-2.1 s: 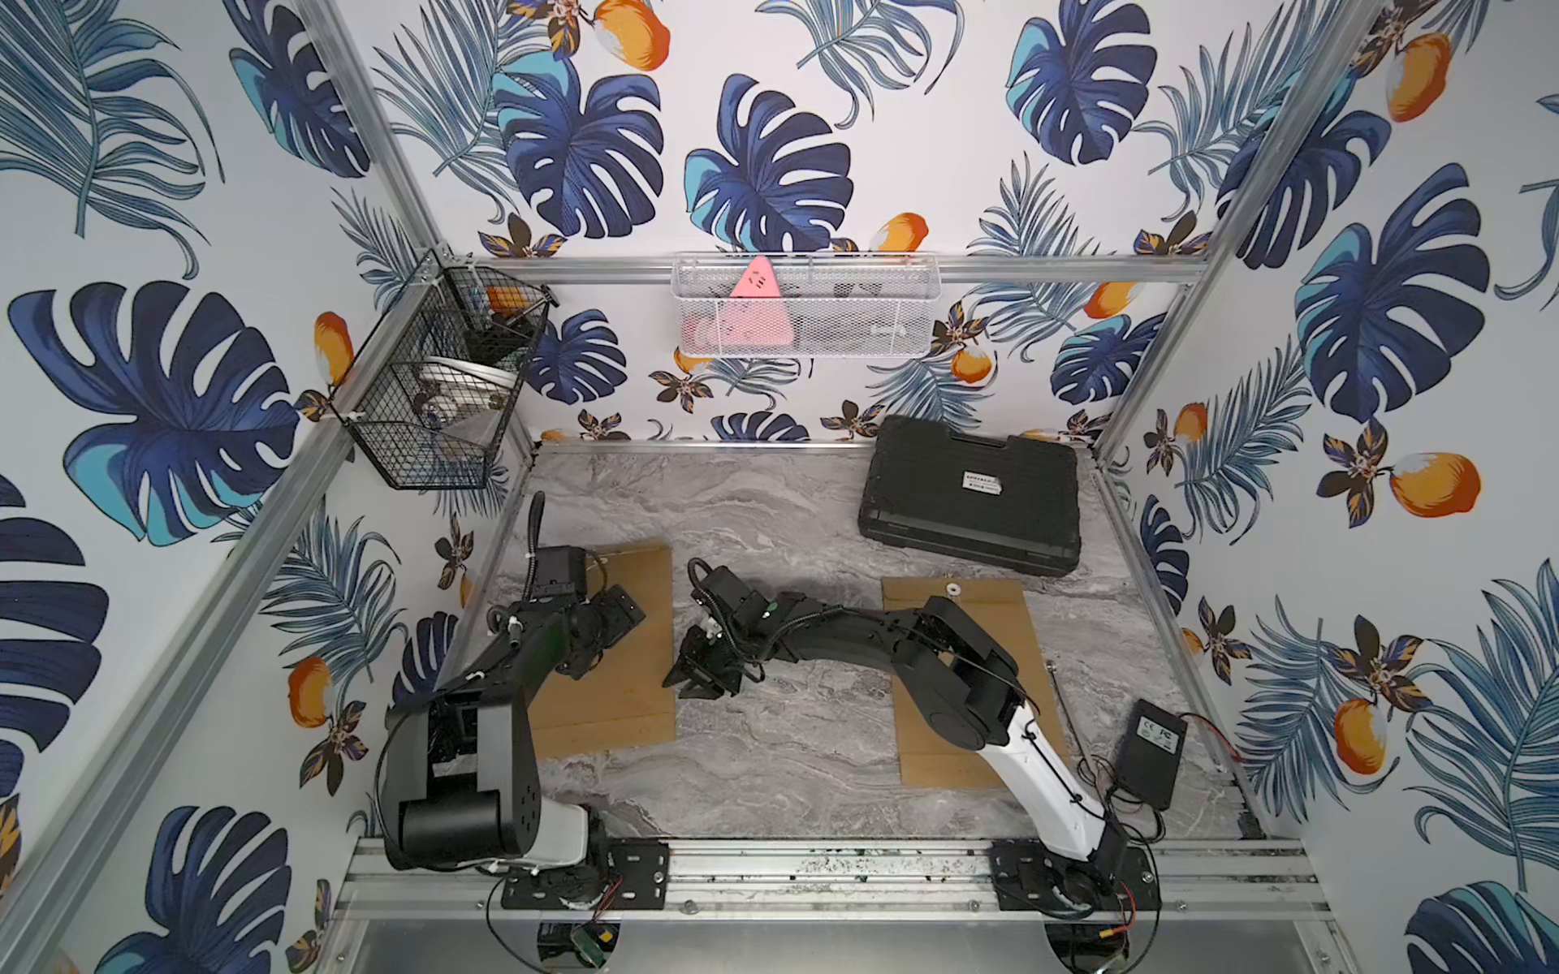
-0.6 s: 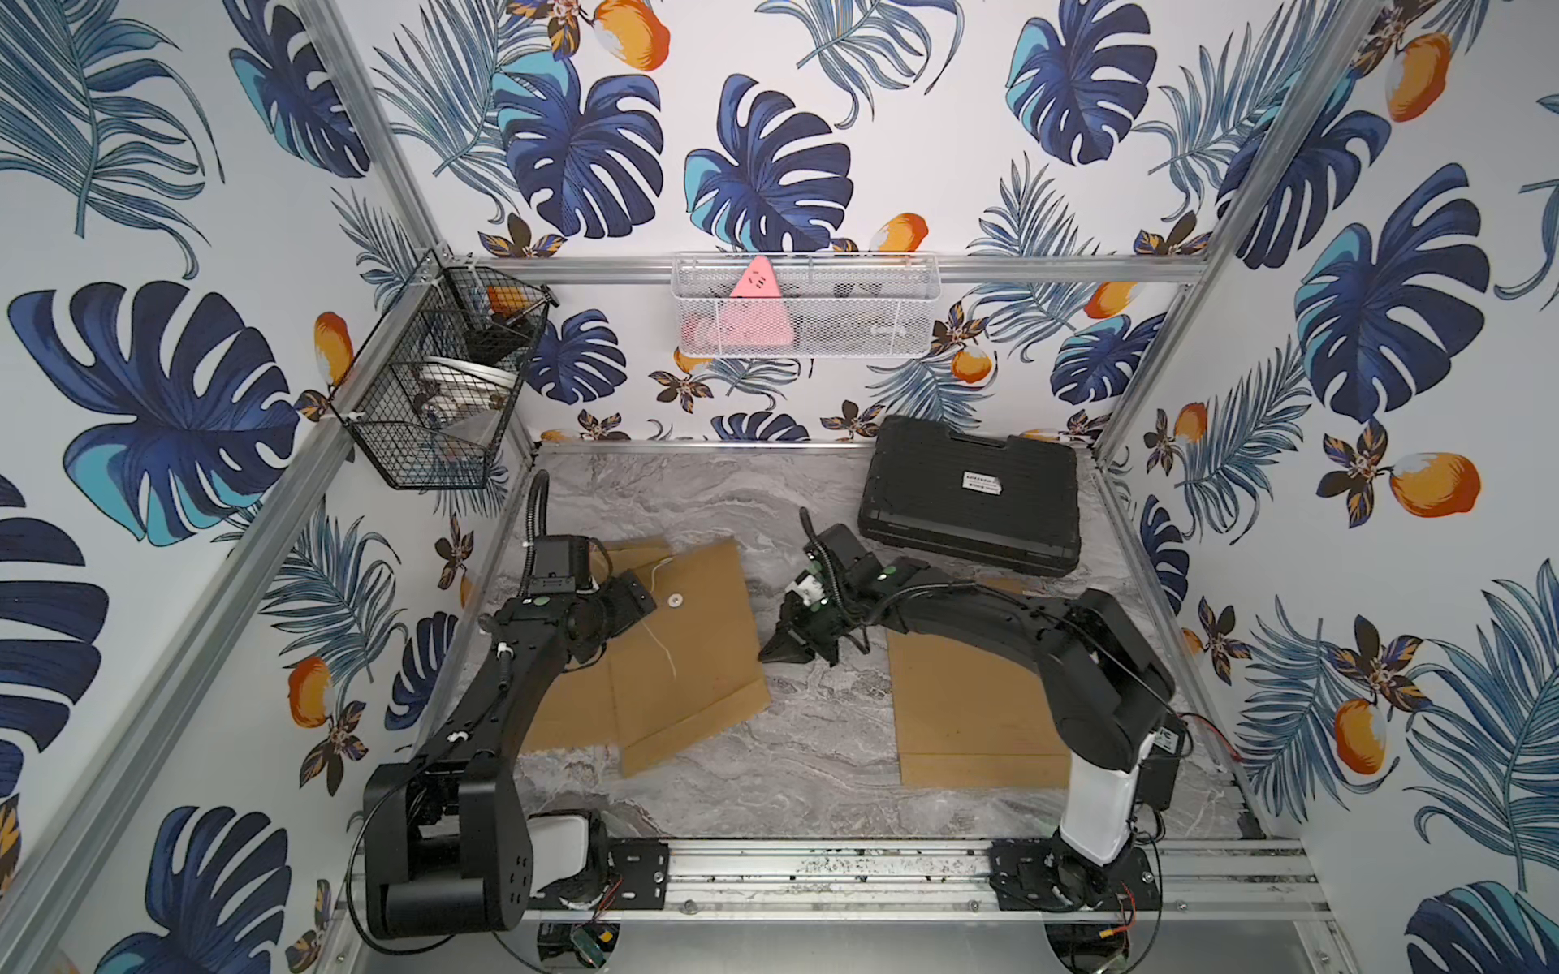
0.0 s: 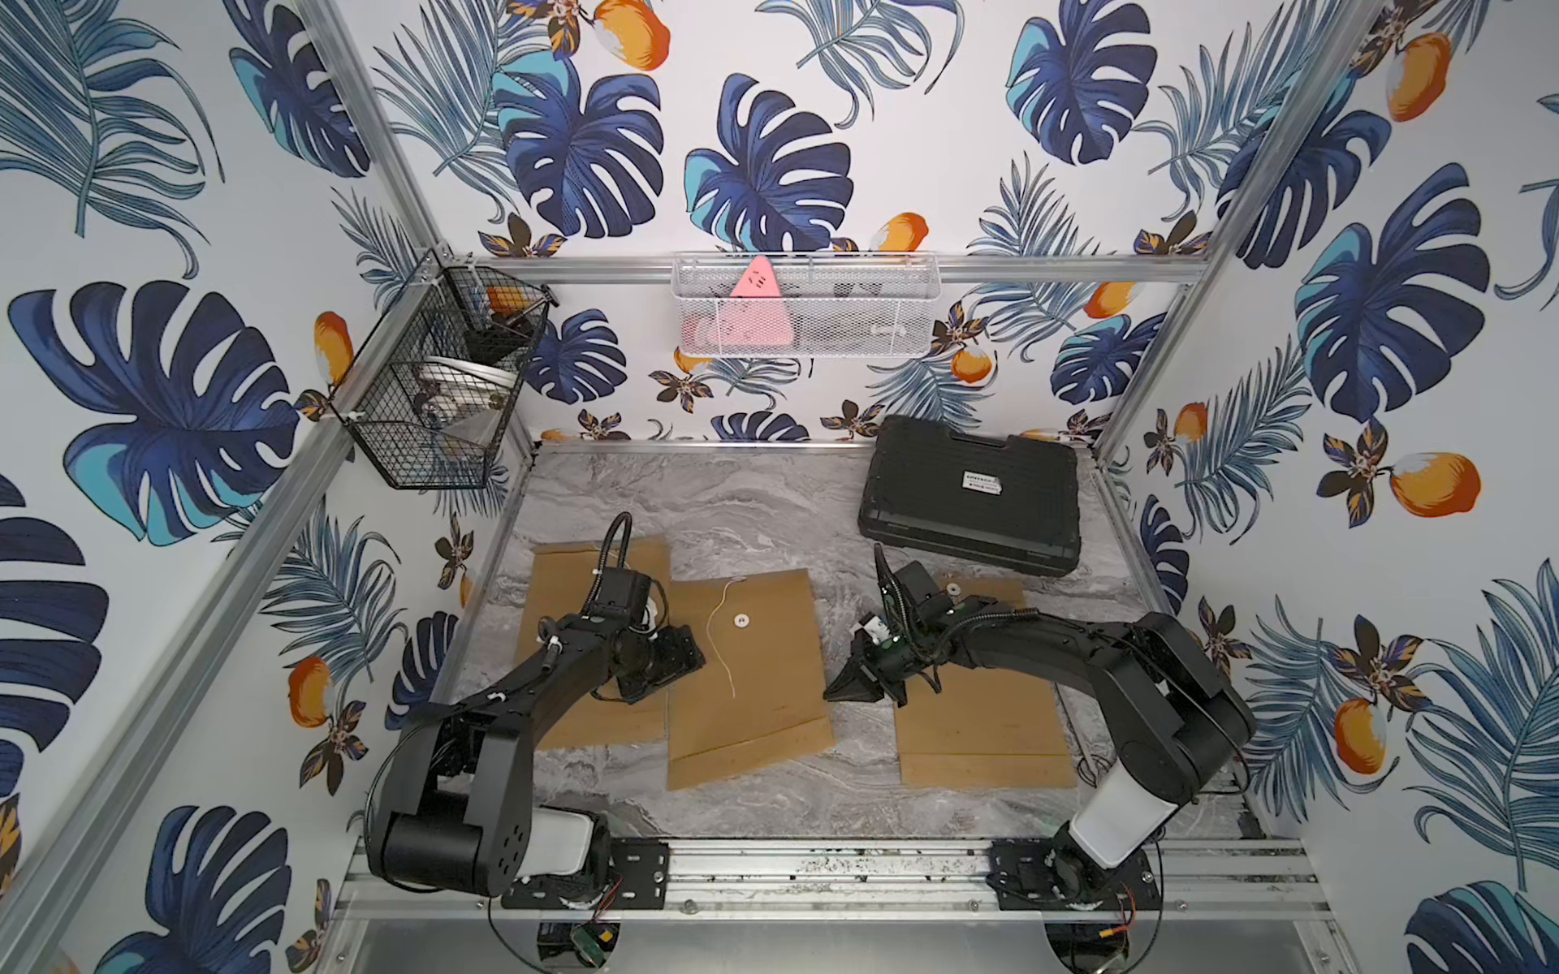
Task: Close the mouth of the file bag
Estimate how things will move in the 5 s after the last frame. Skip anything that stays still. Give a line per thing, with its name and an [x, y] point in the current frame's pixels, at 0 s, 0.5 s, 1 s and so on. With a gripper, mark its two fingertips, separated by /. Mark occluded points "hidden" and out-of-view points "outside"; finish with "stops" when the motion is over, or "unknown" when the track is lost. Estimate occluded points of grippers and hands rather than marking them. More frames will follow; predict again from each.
brown string-tie file bag: [745, 674] [766, 672] [781, 643] [816, 556] [810, 495] [798, 477] [795, 475] [789, 463] [826, 480] [833, 468] [833, 468]
robot's left gripper: [663, 683]/[705, 661] [691, 689]/[714, 673] [684, 642]/[716, 621] [679, 562]/[705, 532] [743, 489]/[744, 471] [735, 444]/[730, 436] [730, 437]/[729, 437] [745, 429]/[746, 429] [787, 447]/[788, 448] [806, 451]/[808, 452] [795, 441]/[797, 442]
robot's right gripper: [826, 697]/[826, 697] [815, 685]/[823, 698] [827, 658]/[828, 659] [854, 584]/[855, 584] [854, 546]/[854, 546] [864, 535]/[864, 534] [871, 538]/[871, 537] [908, 501]/[932, 504] [804, 546]/[828, 539] [813, 518]/[816, 518] [825, 539]/[845, 534]

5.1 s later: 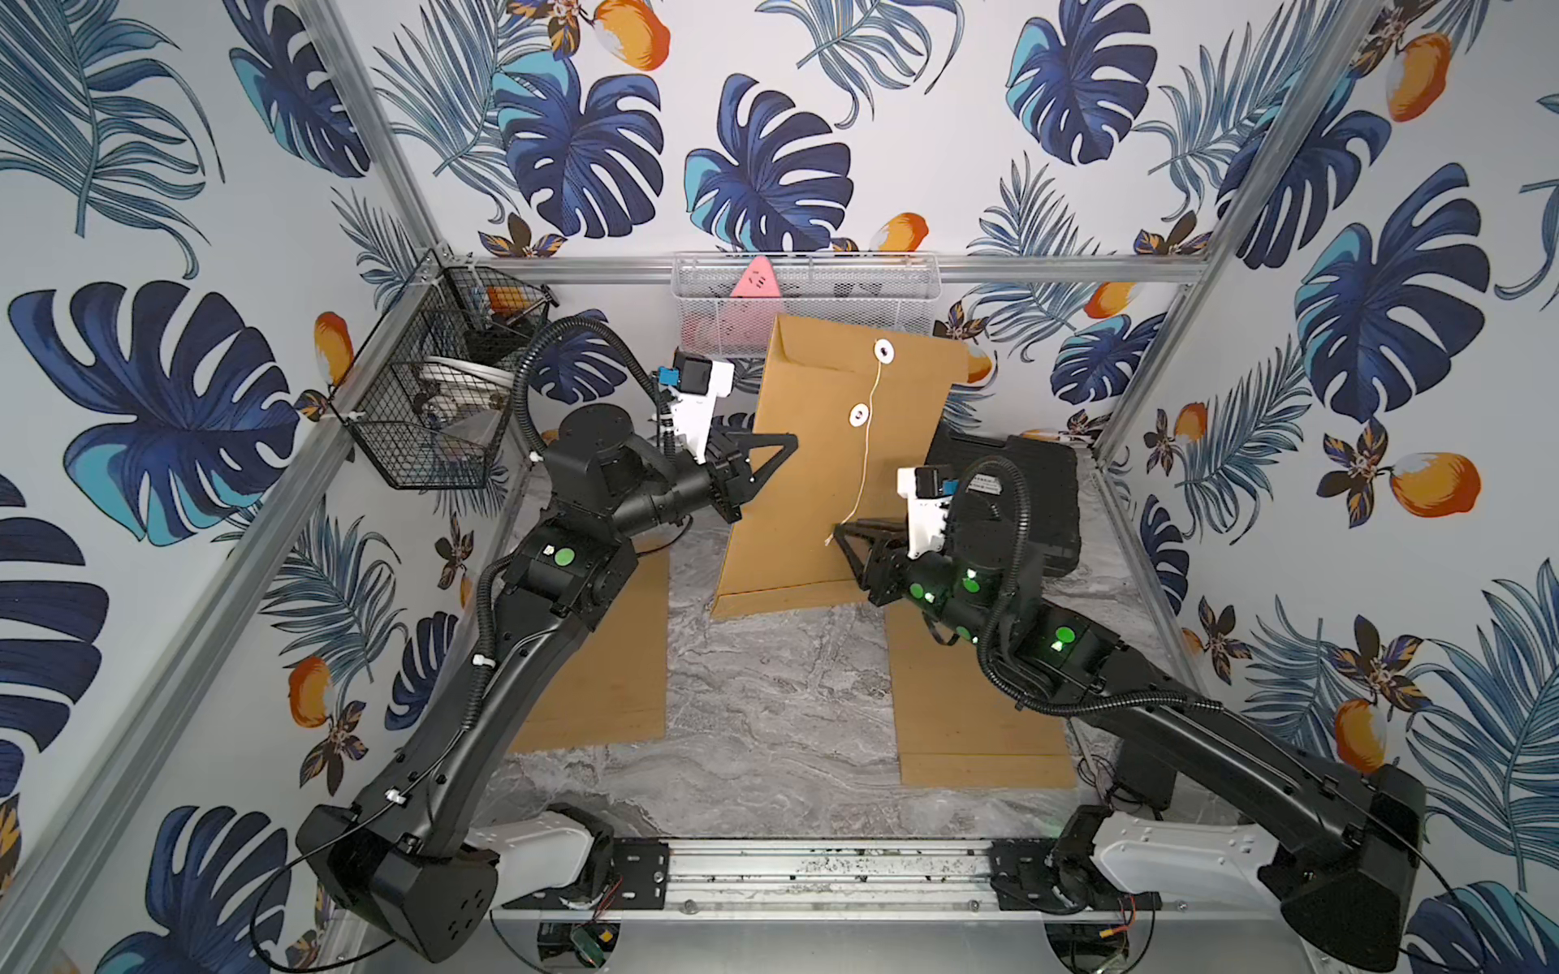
brown string-tie file bag: [833, 468] [835, 455] [828, 443] [823, 433] [821, 431] [832, 454] [841, 468] [838, 467] [823, 465] [816, 497] [816, 526]
robot's left gripper: [794, 440]/[796, 441] [794, 431]/[796, 432] [799, 433]/[800, 435] [798, 428]/[800, 429] [797, 424]/[798, 425] [795, 434]/[797, 435] [803, 448]/[805, 450] [809, 454]/[810, 455] [787, 441]/[789, 442] [781, 459]/[783, 459] [783, 488]/[784, 488]
robot's right gripper: [837, 530]/[856, 525] [853, 516]/[866, 516] [832, 491]/[841, 497] [824, 484]/[829, 488] [827, 484]/[827, 484] [781, 538]/[782, 538] [766, 559]/[766, 559] [797, 549]/[798, 548] [851, 533]/[852, 533] [919, 494]/[919, 494] [940, 469]/[941, 468]

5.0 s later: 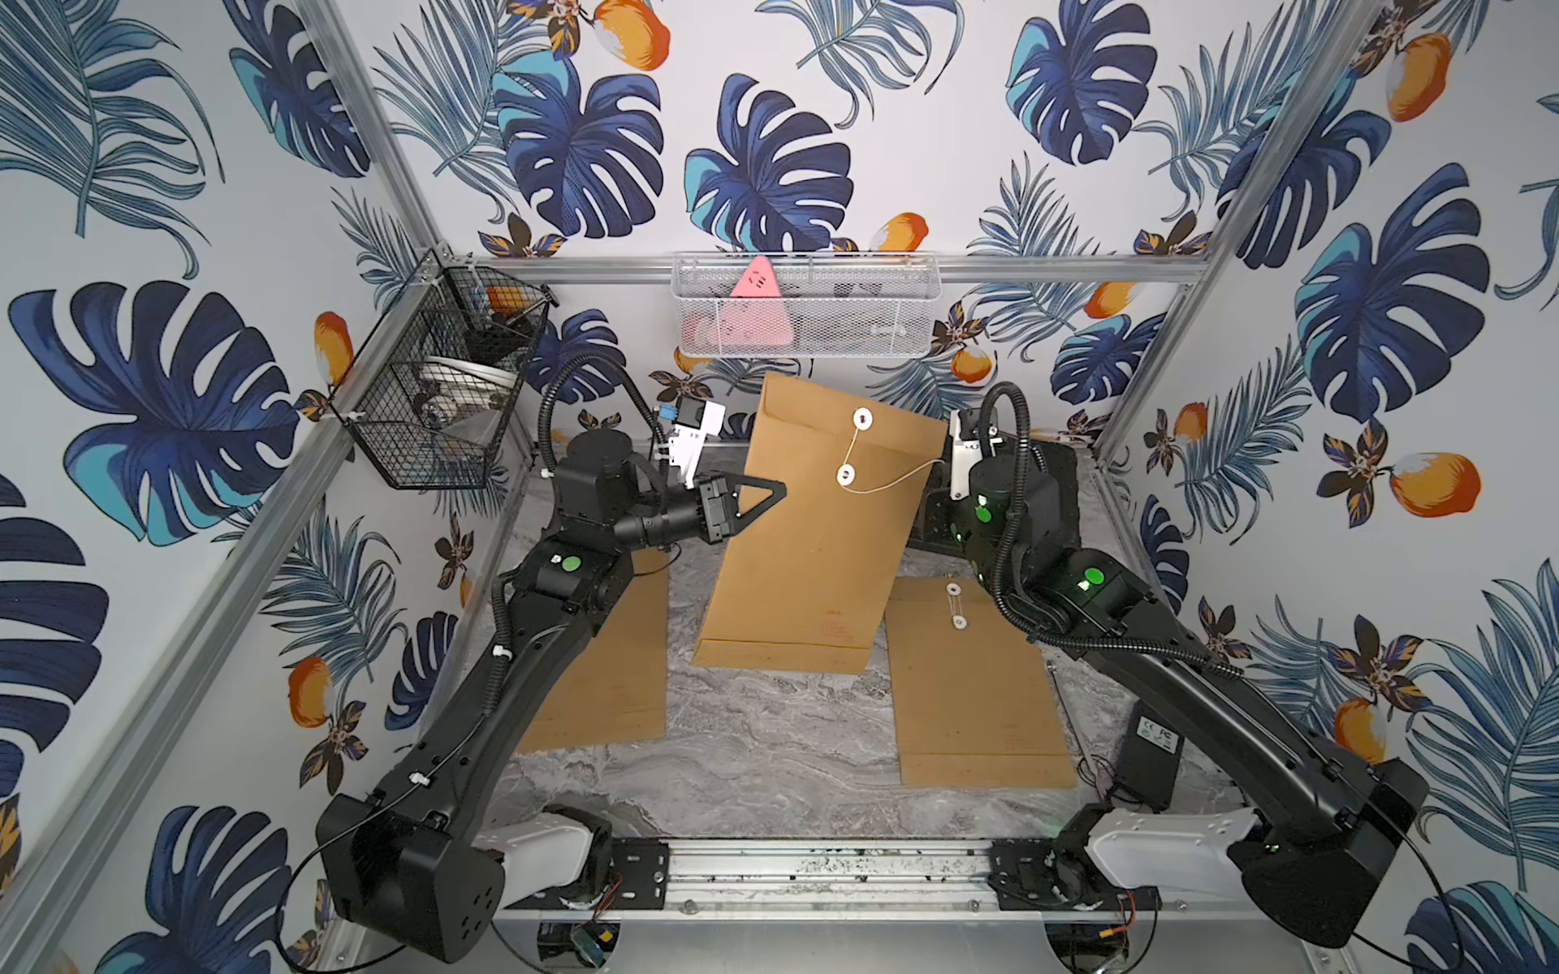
brown string-tie file bag: [816, 528] [816, 536] [816, 548] [823, 565] [826, 572] [827, 581] [831, 584] [825, 577] [821, 572] stops
robot's left gripper: [783, 489]/[784, 489] [786, 499]/[787, 499] [794, 510]/[795, 511] [799, 527]/[800, 527] stops
robot's right gripper: [942, 467]/[942, 467] [946, 454]/[946, 454] [939, 445]/[940, 445] [931, 430]/[932, 430] [905, 426]/[906, 426] [875, 438]/[876, 438] [864, 440]/[865, 440] [857, 463]/[858, 463] [882, 489]/[883, 489] [876, 517]/[877, 517] [884, 513]/[884, 513]

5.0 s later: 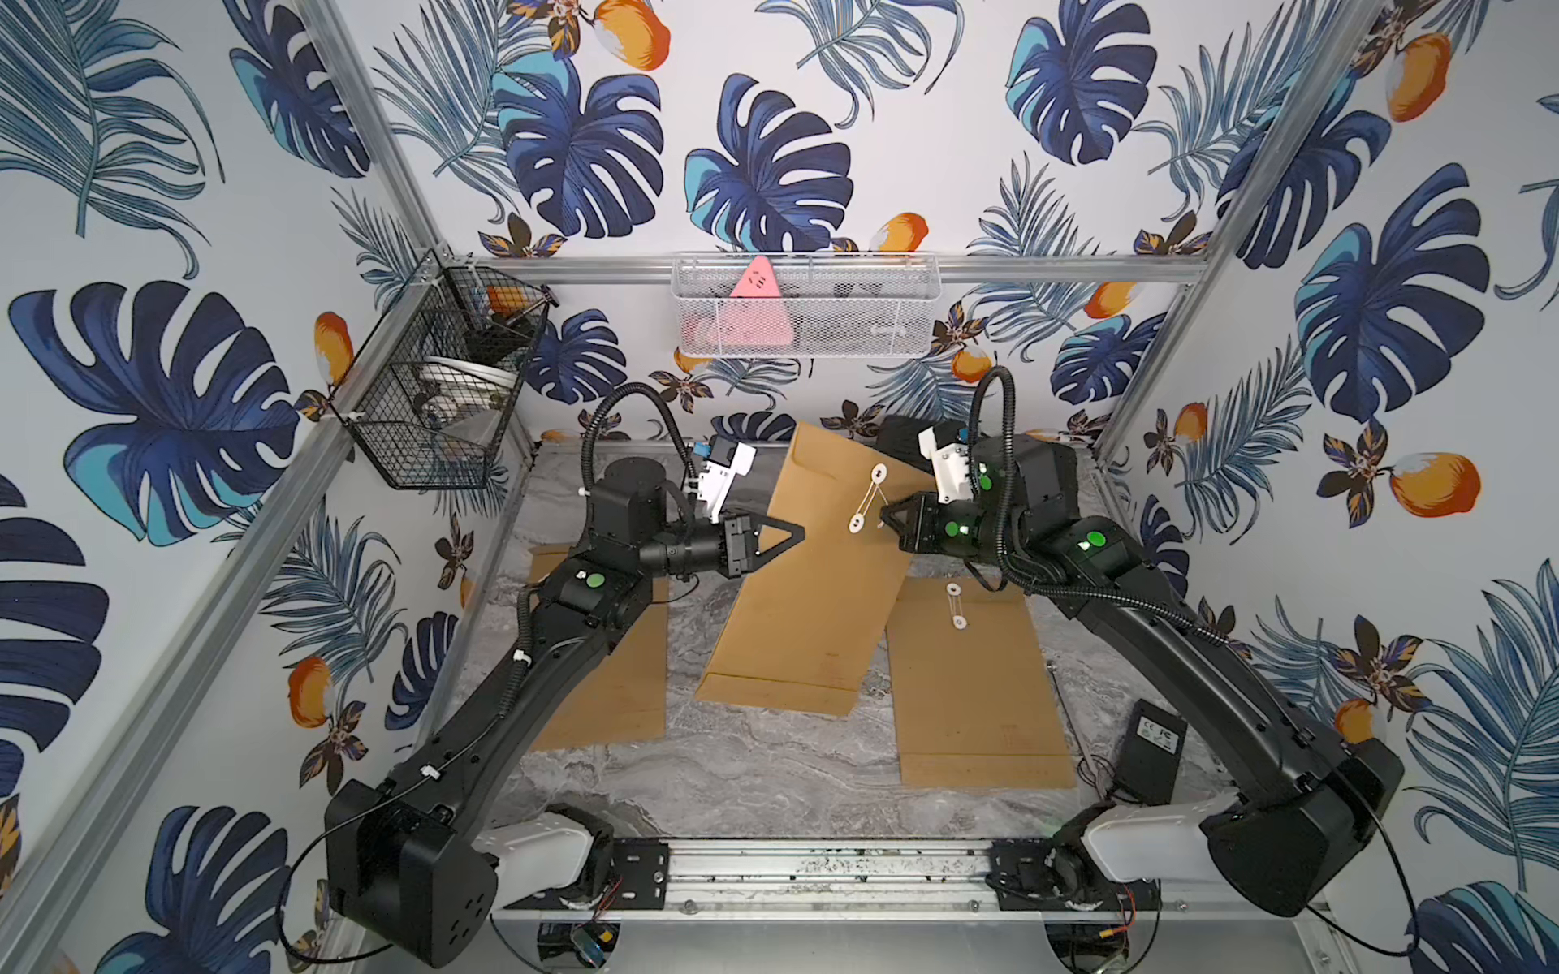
robot's right gripper: [884, 513]/[884, 513] [888, 512]/[890, 513] [888, 511]/[893, 513] [878, 506]/[878, 506] [895, 515]/[896, 515] [914, 507]/[914, 507] [899, 511]/[917, 512] [879, 508]/[900, 506] [886, 499]/[887, 499] [912, 490]/[913, 490] [909, 478]/[910, 478]

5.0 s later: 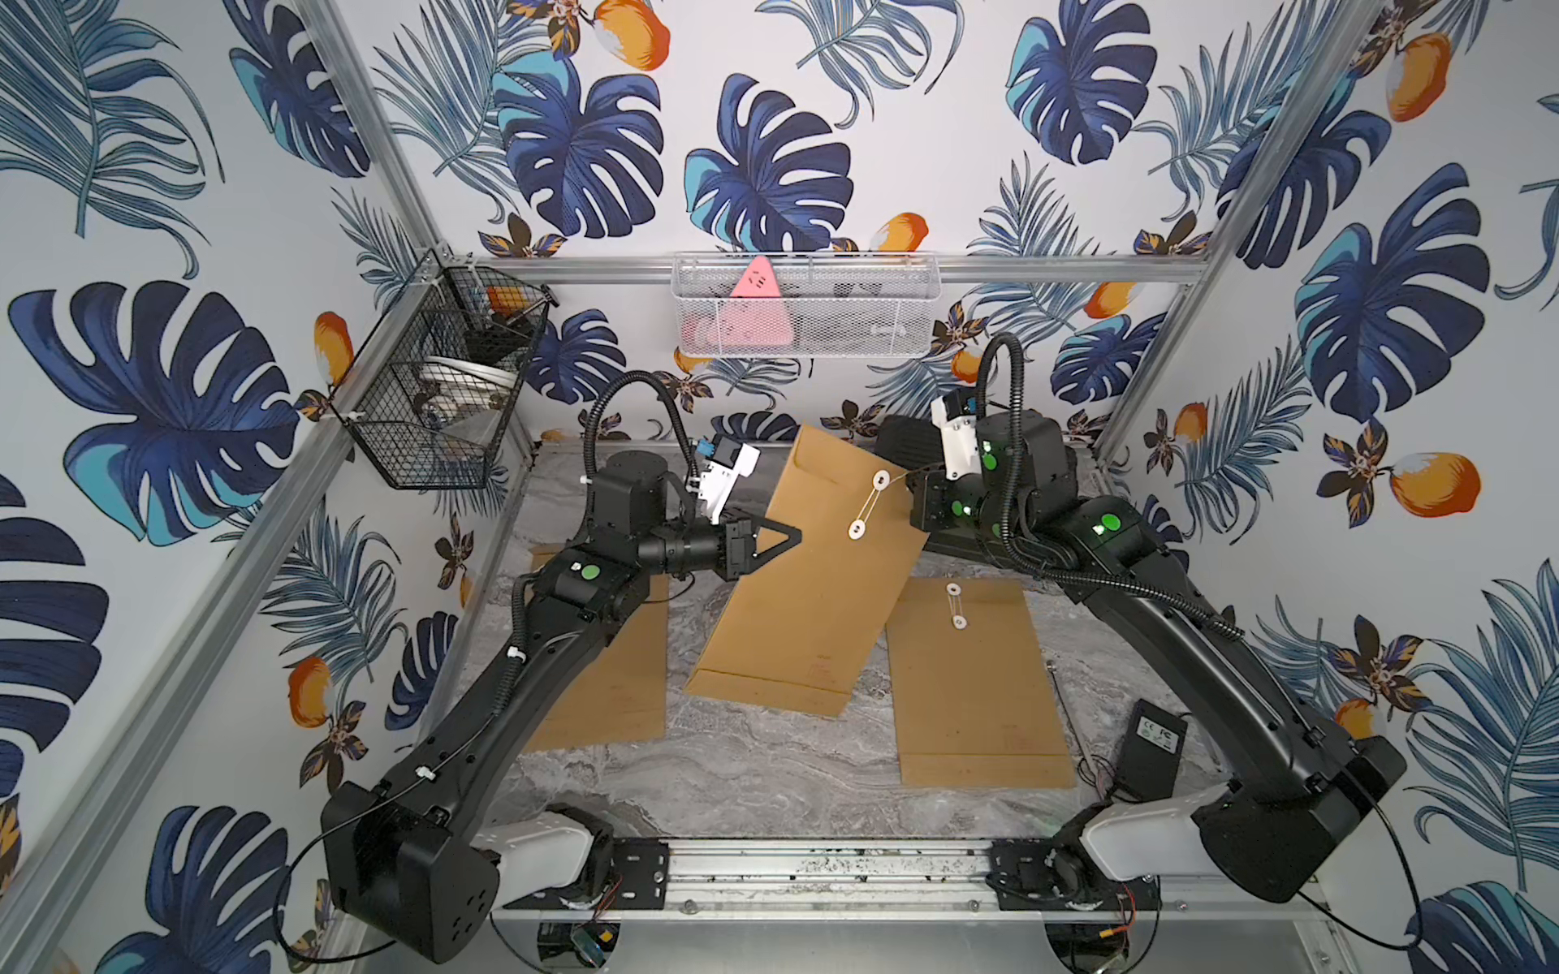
brown string-tie file bag: [809, 575] [814, 584] [816, 587] [806, 577] [799, 563] [769, 635] [781, 656] [799, 660] [788, 660] [789, 667] [806, 672]
robot's left gripper: [799, 536]/[801, 536] [802, 545]/[803, 546] [802, 547]/[804, 548] [798, 539]/[799, 540] [783, 524]/[785, 524] [748, 580]/[750, 579] [751, 606]/[752, 605] [750, 613]/[752, 612] [740, 622]/[741, 621] [716, 635]/[739, 623] [730, 649]/[757, 638]
robot's right gripper: [909, 478]/[910, 478] [895, 473]/[896, 473] [868, 484]/[868, 484] [858, 517]/[859, 517] [882, 539]/[891, 540] [905, 529]/[925, 534] [895, 533]/[914, 538] [889, 531]/[907, 537] [878, 546]/[906, 556] [875, 552]/[907, 565] [872, 555]/[904, 569]

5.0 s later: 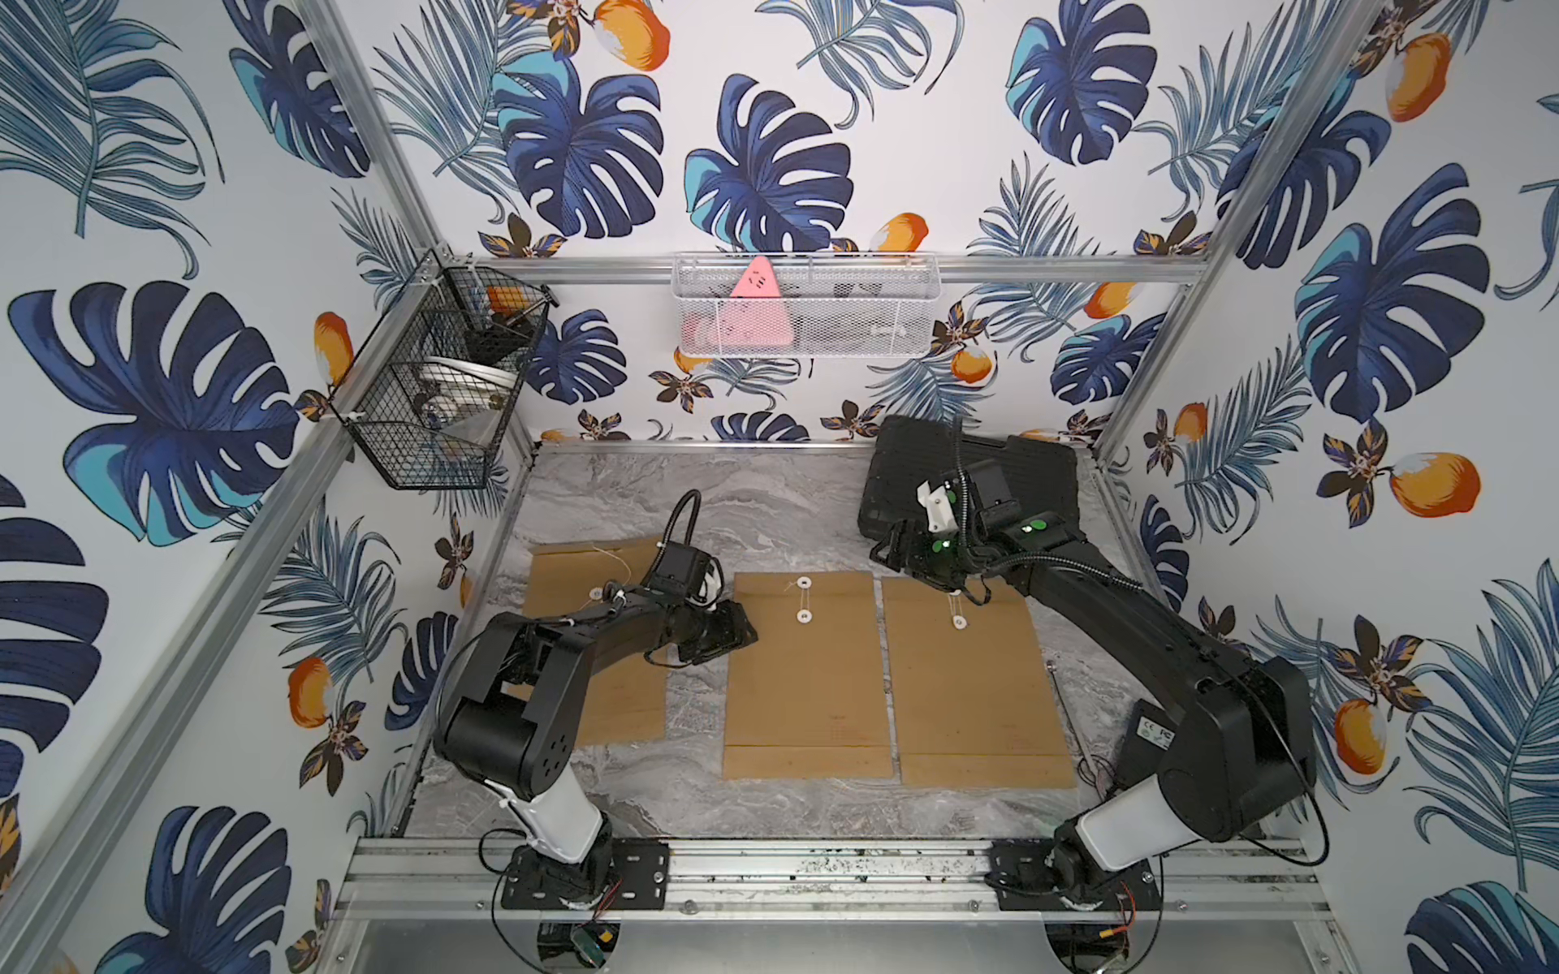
brown string-tie file bag: [592, 643] [592, 643] [592, 643] [593, 642] [604, 628] [608, 624] [609, 623] [675, 599] [724, 597] [733, 582] [743, 597]
robot's left gripper: [729, 649]/[757, 638] [715, 629]/[744, 618] [612, 619]/[641, 598] [586, 650]/[608, 623] [608, 653]/[622, 627] [612, 649]/[626, 625] [615, 647]/[629, 622] [623, 593]/[646, 568] [655, 663]/[675, 634] [652, 651]/[670, 622] [675, 608]/[676, 603]
robot's right gripper: [872, 555]/[904, 569] [852, 562]/[884, 576] [730, 624]/[753, 637] [674, 656]/[694, 669] [654, 661]/[677, 676] [657, 667]/[673, 677] [668, 670]/[669, 671] [723, 624]/[723, 624] [772, 609]/[773, 610] [788, 589]/[789, 589] [806, 623]/[806, 623]

